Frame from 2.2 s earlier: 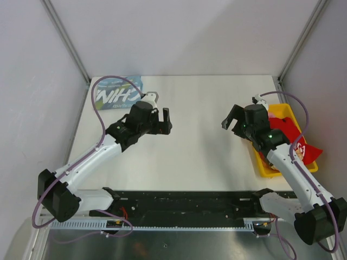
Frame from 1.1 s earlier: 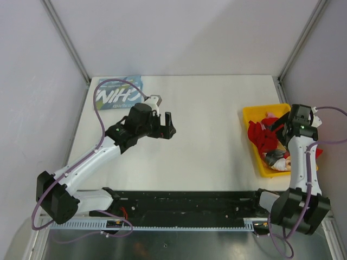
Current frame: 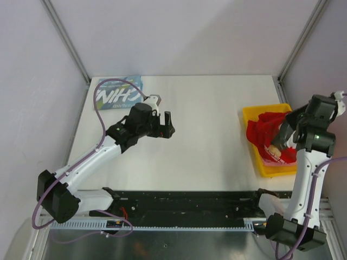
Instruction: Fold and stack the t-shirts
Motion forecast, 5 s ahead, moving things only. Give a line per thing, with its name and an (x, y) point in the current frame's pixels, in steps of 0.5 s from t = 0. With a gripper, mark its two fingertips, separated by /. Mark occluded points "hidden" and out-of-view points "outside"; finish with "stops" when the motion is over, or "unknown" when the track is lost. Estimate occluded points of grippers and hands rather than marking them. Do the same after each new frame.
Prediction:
red t-shirt with bear print: (273, 138) (232, 114) (196, 98) (194, 131) (194, 131) (194, 131) (194, 131) (195, 131) (197, 132) (196, 130) (195, 124)
robot's left gripper: (156, 127)/(173, 129) (153, 125)/(170, 127) (144, 124)/(161, 122) (143, 129)/(159, 126) (146, 142)/(161, 137) (143, 150)/(157, 145) (142, 152)/(156, 146) (149, 142)/(161, 137) (153, 141)/(163, 138) (157, 139)/(161, 138) (148, 125)/(148, 125)
robot's right gripper: (290, 115)/(290, 115) (266, 60)/(266, 60) (212, 59)/(212, 59) (218, 134)/(234, 140) (192, 123)/(203, 125) (175, 124)/(182, 123) (173, 129)/(180, 127) (189, 116)/(189, 116) (207, 113)/(207, 113) (210, 114)/(210, 114) (228, 107)/(228, 107)

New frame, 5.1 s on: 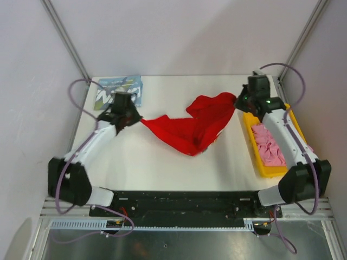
red t-shirt with bear print: (195, 123) (184, 102) (174, 74) (183, 74) (184, 112) (181, 115) stops
robot's left gripper: (140, 118)/(140, 118) (105, 88)/(105, 88) (97, 26)/(97, 26) (95, 74)/(95, 74) (119, 148)/(119, 148) (101, 142)/(101, 142) stops
robot's right gripper: (235, 105)/(235, 105) (256, 91)/(256, 91) (248, 42)/(248, 42) (244, 89)/(245, 91) (223, 138)/(233, 145) (215, 122)/(224, 125) (212, 126)/(220, 128) (215, 126)/(223, 127) (217, 128)/(218, 128) (223, 124)/(223, 124) (229, 139)/(229, 139)

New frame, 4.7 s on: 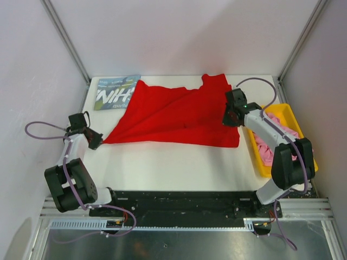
red t-shirt with bear print: (182, 114) (182, 120) (183, 121) (183, 123) stops
robot's left gripper: (101, 143)/(101, 143) (103, 146)/(103, 146) (103, 149)/(107, 143) (108, 152)/(111, 148) (108, 155)/(111, 151) (106, 146)/(106, 146) (105, 144)/(105, 144) stops
robot's right gripper: (226, 124)/(226, 124) (230, 154)/(230, 154) (227, 171)/(228, 171) (226, 169)/(227, 170) (226, 169)/(227, 170) (219, 172)/(220, 172) (227, 165)/(236, 170) (231, 168)/(234, 170) (224, 174)/(228, 177) (225, 172)/(229, 175) (223, 171)/(227, 174)

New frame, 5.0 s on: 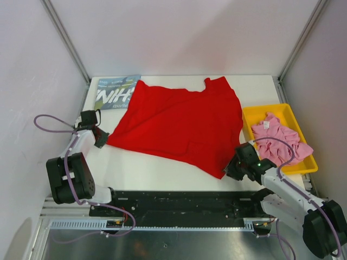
red t-shirt with bear print: (183, 125) (183, 125) (183, 110) (192, 117) (183, 127) (179, 87) (181, 50) (180, 100) (180, 119) (181, 133) (181, 133)
robot's left gripper: (105, 142)/(105, 142) (106, 142)/(106, 142) (106, 127)/(106, 127) (91, 103)/(91, 103) (80, 74)/(80, 74) (89, 34)/(89, 34) (84, 30)/(84, 30) (110, 133)/(110, 133) (105, 154)/(105, 154) (104, 162)/(104, 162) (106, 164)/(106, 164)
robot's right gripper: (223, 171)/(227, 174) (224, 172)/(224, 172) (239, 126)/(239, 126) (262, 97)/(262, 97) (275, 70)/(275, 70) (250, 38)/(250, 38) (263, 42)/(263, 42) (238, 138)/(238, 138) (235, 168)/(235, 168) (236, 178)/(237, 179) (229, 159)/(233, 161)

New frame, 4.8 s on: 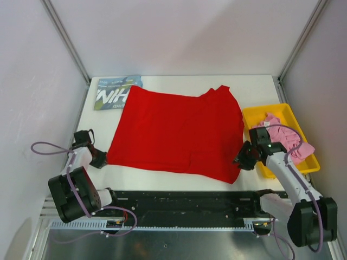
red t-shirt with bear print: (181, 133) (181, 133) (181, 133) (181, 133) (181, 133) (181, 131) (181, 128) (182, 127) stops
robot's left gripper: (106, 163)/(106, 163) (106, 164)/(106, 164) (106, 164)/(106, 164) (106, 163)/(106, 163) (107, 161)/(107, 161) (110, 148)/(110, 148) (112, 137)/(112, 137) (115, 131)/(115, 131) (115, 129)/(115, 129) (118, 126)/(118, 126) (118, 126)/(120, 124)
robot's right gripper: (233, 163)/(237, 167) (226, 154)/(229, 156) (224, 152)/(227, 153) (224, 153)/(225, 153) (226, 154)/(226, 154) (230, 144)/(230, 144) (232, 135)/(232, 135) (232, 131)/(232, 131) (232, 124)/(232, 124) (232, 125)/(232, 125) (229, 124)/(229, 124)

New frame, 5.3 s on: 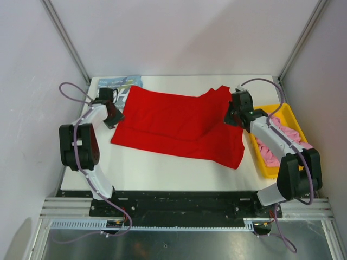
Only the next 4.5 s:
robot's left gripper: (115, 127)/(121, 122) (118, 140)/(120, 138) stops
robot's right gripper: (226, 121)/(226, 121) (222, 119)/(222, 119) (221, 116)/(221, 116) (221, 113)/(221, 113) (221, 115)/(229, 117) (204, 125)/(209, 125) (206, 130)/(209, 130) (213, 123)/(222, 124) (235, 149)/(243, 153) (235, 154)/(240, 157)

